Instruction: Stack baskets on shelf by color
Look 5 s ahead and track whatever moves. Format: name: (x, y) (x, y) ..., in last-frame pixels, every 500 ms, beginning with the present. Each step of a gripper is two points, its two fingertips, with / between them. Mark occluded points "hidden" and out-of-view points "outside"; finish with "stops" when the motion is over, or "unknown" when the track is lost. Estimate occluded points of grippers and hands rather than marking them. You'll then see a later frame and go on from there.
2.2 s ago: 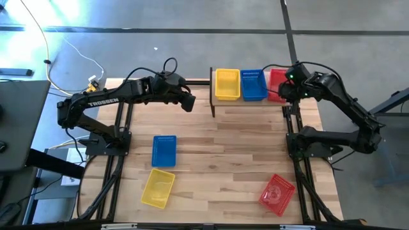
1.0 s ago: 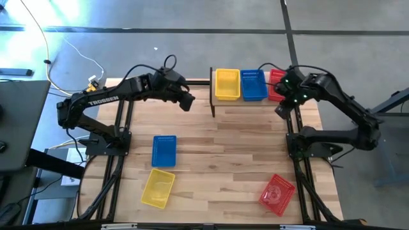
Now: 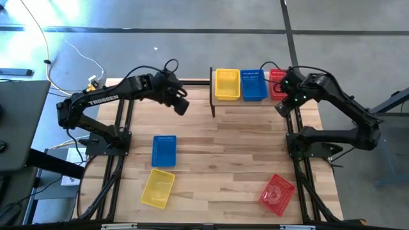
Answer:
blue plastic basket: (164, 151) (164, 151) (164, 151) (164, 151) (164, 151) (166, 151) (173, 144) (183, 132) (191, 128) (197, 127) (201, 127)
robot's left gripper: (184, 102)/(187, 104) (170, 115)/(173, 118) (158, 129)/(162, 132) (148, 141)/(152, 143) (150, 148)/(154, 150) (153, 148)/(155, 149) (165, 142)/(165, 142) (174, 126)/(174, 126) (186, 123)/(186, 123) (188, 125)/(188, 125) (193, 127)/(193, 127)
robot's right gripper: (284, 105)/(287, 103) (265, 108)/(268, 106) (257, 114)/(259, 112) (250, 116)/(251, 113) (239, 131)/(240, 127) (232, 140)/(233, 137) (229, 141)/(229, 136) (221, 135)/(221, 130) (210, 138)/(208, 134) (203, 146)/(202, 141) (204, 144)/(203, 140)

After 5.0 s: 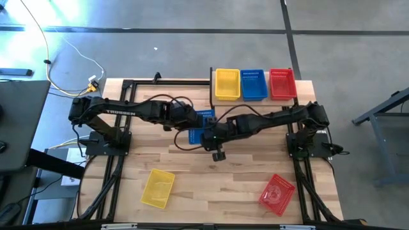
blue plastic basket: (201, 127) (203, 129) (207, 135) (217, 138) (235, 120) (259, 83) (265, 67) (258, 72) (256, 75) stops
robot's left gripper: (193, 127)/(193, 127) (193, 129)/(194, 129) (192, 133)/(195, 135) (192, 132)/(196, 135) (195, 125)/(198, 128) (194, 114)/(197, 116) (193, 111)/(196, 113) stops
robot's right gripper: (204, 144)/(203, 140) (205, 144)/(205, 144) (207, 151)/(207, 151) (215, 158)/(215, 158) (232, 139)/(232, 139) (254, 100)/(254, 100) (264, 86)/(264, 86) (258, 91)/(258, 91) stops

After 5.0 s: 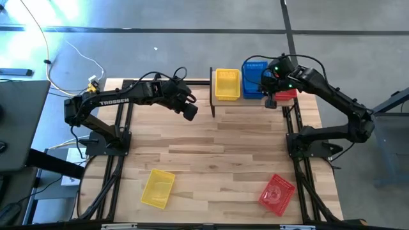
yellow plastic basket: (158, 188) (158, 188) (158, 188) (158, 188) (158, 188) (158, 188) (158, 188) (158, 188) (161, 183) (168, 170) (175, 157)
robot's left gripper: (193, 110)/(196, 112) (193, 112)/(196, 114) (187, 120)/(190, 123) (185, 124)/(187, 127) (177, 130)/(180, 134) (163, 149)/(166, 153) (148, 165)/(152, 169) (144, 176)/(148, 179) (147, 181)/(151, 184) (152, 182)/(152, 182) (165, 163)/(165, 163)
robot's right gripper: (257, 91)/(257, 91) (259, 87)/(260, 83) (263, 86)/(264, 82) (262, 89)/(264, 85) (260, 89)/(262, 85) (249, 106)/(250, 102) (245, 118)/(247, 114) (245, 127)/(247, 122) (241, 136)/(242, 131) (243, 143)/(244, 138) (247, 139)/(248, 135)

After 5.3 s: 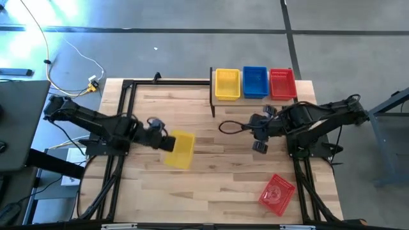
yellow plastic basket: (180, 149) (184, 113) (190, 82) (203, 71) (216, 65) (223, 68) (225, 76) (225, 77) (226, 81) (228, 82) (228, 84)
robot's left gripper: (171, 146)/(171, 146) (179, 110)/(179, 110) (179, 80)/(179, 80) (193, 68)/(193, 68) (206, 65)/(206, 65) (215, 71)/(215, 71) (215, 76)/(215, 76) (215, 77)/(215, 77) (215, 79)/(217, 79) (217, 76)/(221, 75) (211, 81)/(215, 82)
robot's right gripper: (251, 133)/(252, 128) (253, 120)/(255, 116) (256, 103)/(258, 99) (259, 95)/(262, 91) (262, 88)/(265, 84) stops

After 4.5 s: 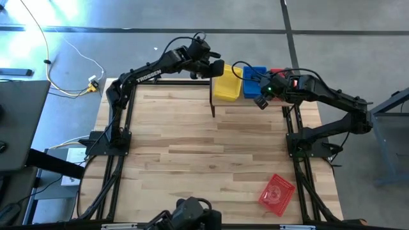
robot's left gripper: (217, 76)/(221, 75) (211, 81)/(215, 82) (211, 85)/(215, 85) (212, 89)/(216, 90) (212, 84)/(215, 86) (206, 84)/(208, 88) (201, 92)/(203, 96) (202, 95)/(204, 100) stops
robot's right gripper: (262, 87)/(266, 84) (263, 88)/(267, 85) (262, 90)/(266, 86) (262, 90)/(266, 87) (257, 99)/(261, 96) (256, 129)/(259, 127) (262, 166)/(265, 163) (261, 197)/(264, 194) (265, 210)/(268, 206) (266, 212)/(270, 208) (268, 212)/(270, 210)

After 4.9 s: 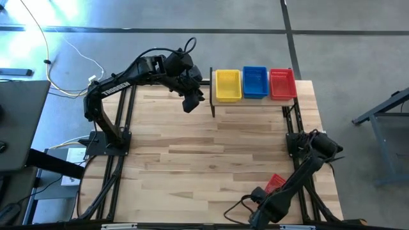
red plastic basket: (277, 195) (265, 186) (253, 177) (254, 147) (267, 112) (280, 80) (282, 73) stops
robot's left gripper: (203, 95)/(204, 100) (203, 95)/(204, 100) (203, 94)/(204, 98) (198, 84)/(200, 88) (197, 80)/(199, 84) stops
robot's right gripper: (267, 212)/(270, 209) (264, 212)/(264, 212) (245, 200)/(245, 200) (247, 165)/(247, 165) (261, 130)/(261, 130) (276, 101)/(276, 101) (286, 90)/(286, 90) (287, 88)/(287, 88) (287, 88)/(287, 88) (286, 88)/(286, 88) (290, 92)/(290, 92)

